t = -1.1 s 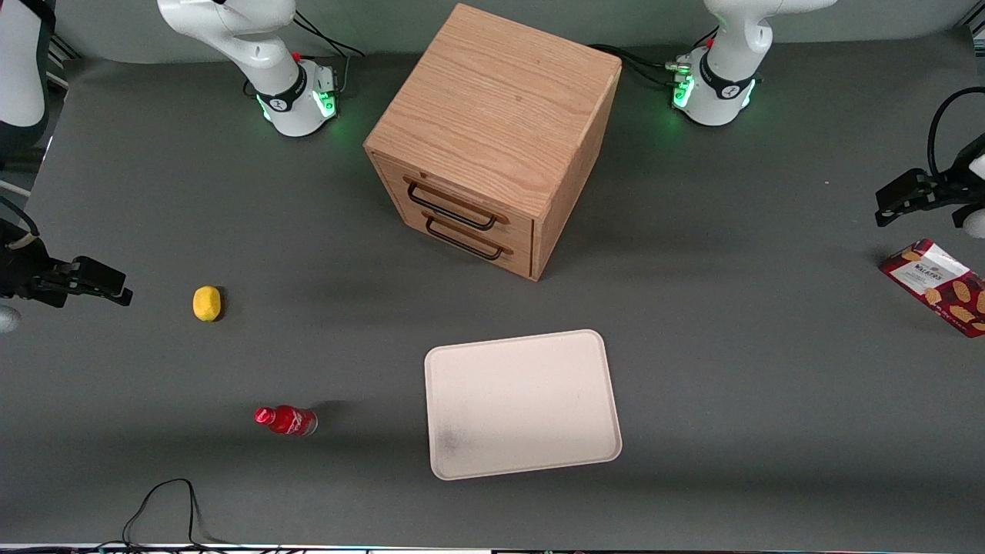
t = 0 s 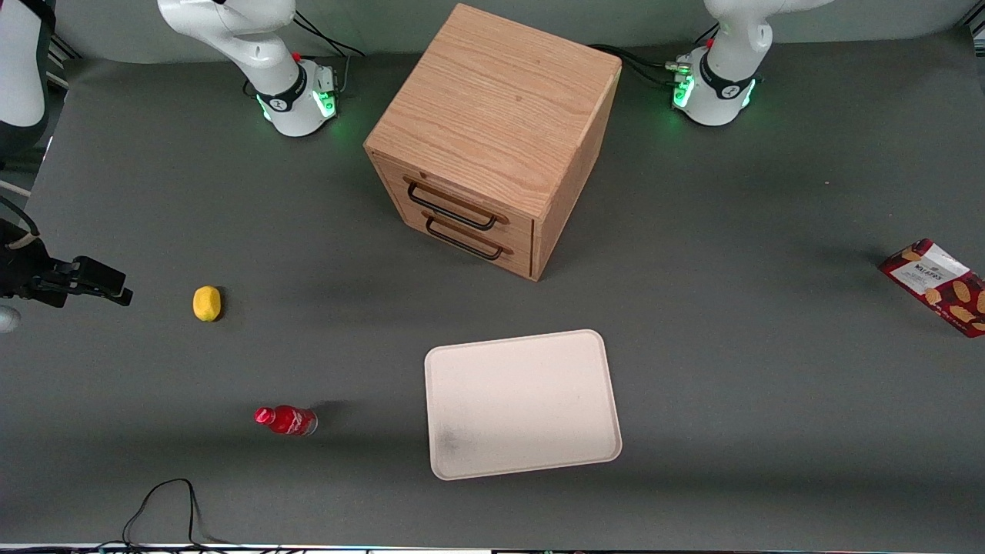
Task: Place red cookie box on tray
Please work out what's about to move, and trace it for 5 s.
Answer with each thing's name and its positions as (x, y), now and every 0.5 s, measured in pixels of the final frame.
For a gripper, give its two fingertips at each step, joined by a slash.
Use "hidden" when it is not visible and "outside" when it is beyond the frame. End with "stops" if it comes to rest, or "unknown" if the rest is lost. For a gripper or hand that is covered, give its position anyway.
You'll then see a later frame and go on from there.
red cookie box: (945, 289) (945, 289) (945, 289) (943, 296) (941, 304) (895, 313) (729, 337) (645, 361) (616, 381) (593, 397) (593, 397)
right gripper: outside outside (953, 303)/(965, 285) (948, 306)/(958, 293) (943, 310)/(952, 301) (889, 317)/(901, 311) (718, 338)/(737, 335) (631, 359)/(654, 358) (603, 377)/(626, 375) (578, 391)/(605, 388) (587, 381)/(629, 375)

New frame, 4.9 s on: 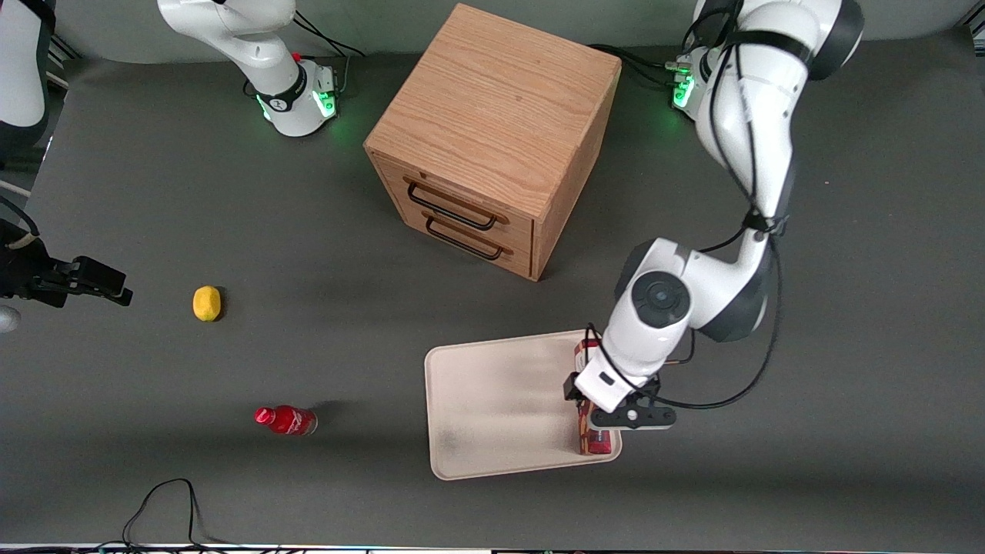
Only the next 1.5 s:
right gripper: (566, 389)/(611, 383) (678, 345)/(709, 337) (779, 276)/(789, 258) (839, 234)/(837, 211)

